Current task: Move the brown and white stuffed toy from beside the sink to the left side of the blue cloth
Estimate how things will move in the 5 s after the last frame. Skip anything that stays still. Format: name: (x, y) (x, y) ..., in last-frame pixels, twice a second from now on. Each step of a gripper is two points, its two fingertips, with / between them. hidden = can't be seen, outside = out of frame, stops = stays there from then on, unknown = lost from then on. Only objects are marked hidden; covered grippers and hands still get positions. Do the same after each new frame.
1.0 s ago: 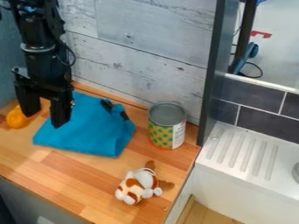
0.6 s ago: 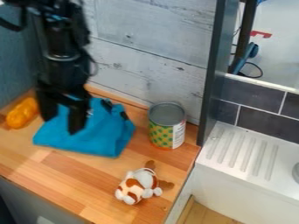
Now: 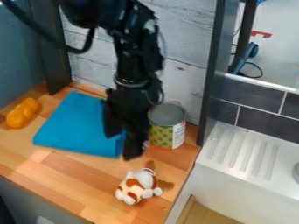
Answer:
brown and white stuffed toy: (141, 185) (141, 184) (140, 179) (139, 174) (139, 169) (83, 154) (27, 138) (1, 135) (0, 136) (1, 143) (2, 144)
black robot gripper: (111, 136)/(130, 159) (131, 155)/(148, 176) (137, 157)/(151, 174) (142, 159)/(155, 172) (148, 161)/(158, 170) (90, 146)/(101, 155) (32, 131)/(43, 139) (3, 129)/(14, 137) (0, 130)/(8, 137) (1, 136)/(12, 144) (0, 129)/(13, 140)

